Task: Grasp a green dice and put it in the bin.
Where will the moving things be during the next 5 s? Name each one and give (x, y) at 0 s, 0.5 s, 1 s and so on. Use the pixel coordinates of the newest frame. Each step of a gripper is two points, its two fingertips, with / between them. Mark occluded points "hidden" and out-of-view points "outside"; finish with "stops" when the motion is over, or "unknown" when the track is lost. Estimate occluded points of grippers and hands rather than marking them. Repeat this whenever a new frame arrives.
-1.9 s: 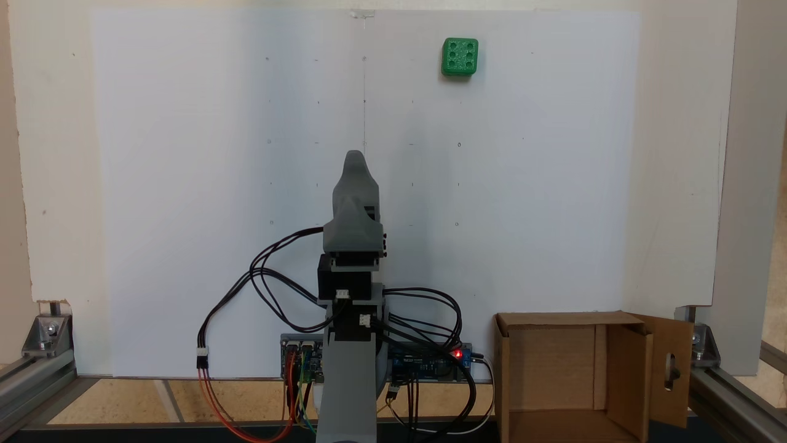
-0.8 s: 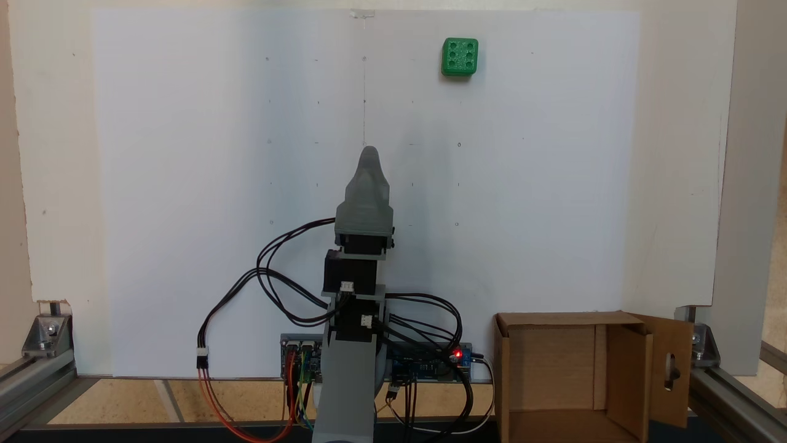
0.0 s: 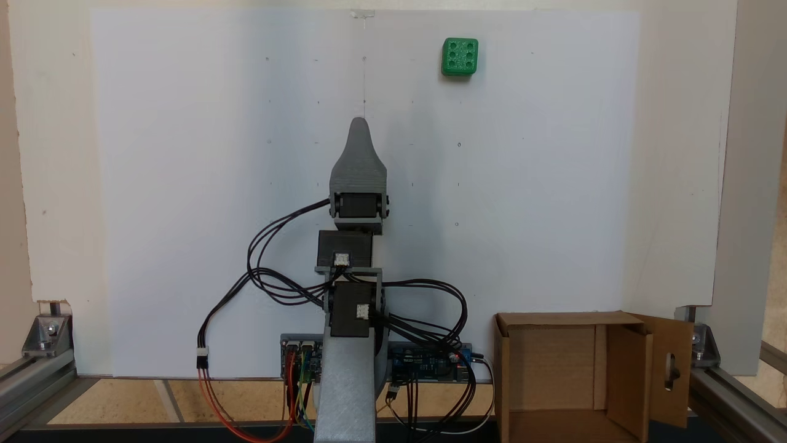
gripper: (354, 114)/(357, 132) (419, 66)/(406, 114) (448, 47)/(433, 107) (455, 11)/(445, 77) (464, 10)/(457, 72) (460, 18)/(454, 75) (459, 19)/(453, 75) (461, 8)/(455, 64) (461, 7)/(455, 62) (469, 9)/(462, 63) (469, 7)/(462, 60)

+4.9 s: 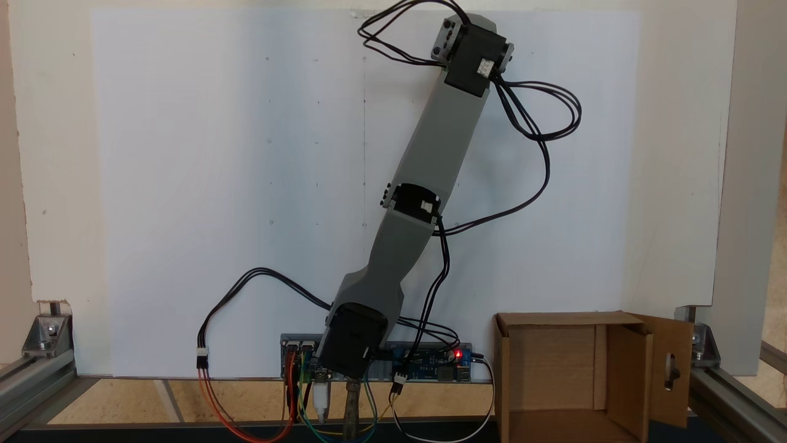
green dice: (460, 58) (460, 58) hidden hidden hidden hidden (589, 358) (584, 371) (577, 378) stops
gripper: (469, 9)/(462, 62) (470, 11)/(463, 57) (469, 18)/(464, 56) (470, 31)/(466, 57) (432, 74)/(431, 99) (451, 104)/(447, 133) (629, 282)/(599, 294) (624, 388)/(595, 388) (639, 382)/(593, 381) (742, 344)/(665, 336) (482, 68)/(456, 117)

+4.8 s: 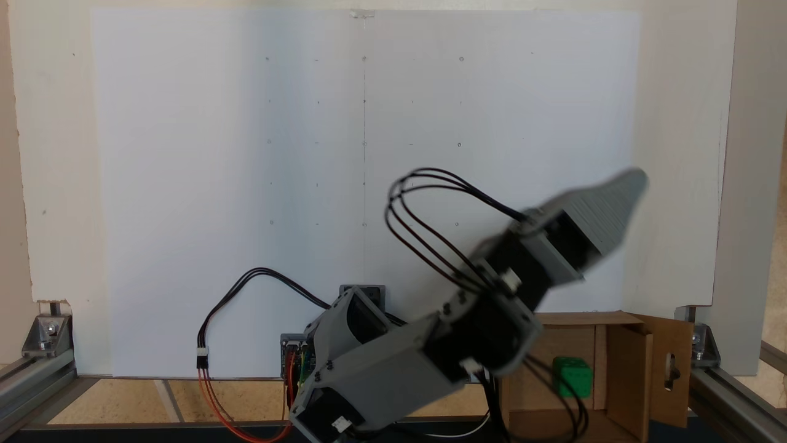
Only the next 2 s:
gripper: (644, 146)/(584, 174) (354, 65)/(357, 110) (362, 95)/(364, 116) (361, 127)/(364, 134) (357, 180)/(361, 163)

